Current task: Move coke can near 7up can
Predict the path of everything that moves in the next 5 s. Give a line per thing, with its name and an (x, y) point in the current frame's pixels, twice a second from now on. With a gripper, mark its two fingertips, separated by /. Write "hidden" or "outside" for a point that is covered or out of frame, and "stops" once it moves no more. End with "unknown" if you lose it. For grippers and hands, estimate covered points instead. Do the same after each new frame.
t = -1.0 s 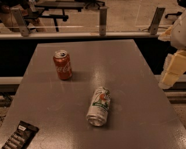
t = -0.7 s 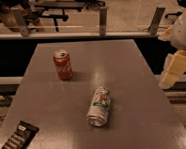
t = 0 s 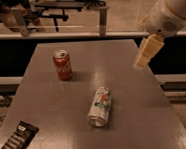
red coke can: (63, 65) (63, 65) (63, 65) (63, 65) (63, 65) (63, 65) (62, 64) (64, 63) (66, 63) (70, 69) (74, 76)
robot gripper: (137, 68)/(138, 26) (115, 66)/(117, 28) (94, 65)/(96, 31) (76, 65)/(79, 34) (67, 71)/(67, 40) (64, 71)/(62, 45) (62, 69)/(59, 55) (63, 68)/(60, 54) (66, 69)/(62, 54) (71, 75)/(66, 59) (75, 83)/(69, 65)

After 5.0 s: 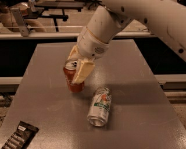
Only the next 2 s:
red coke can: (74, 76) (76, 80) (78, 84) (78, 85) (79, 86)
robot gripper: (75, 83)/(69, 65) (77, 87)/(71, 69) (79, 91)/(73, 72) (82, 94)/(73, 70) (89, 102)/(74, 60)

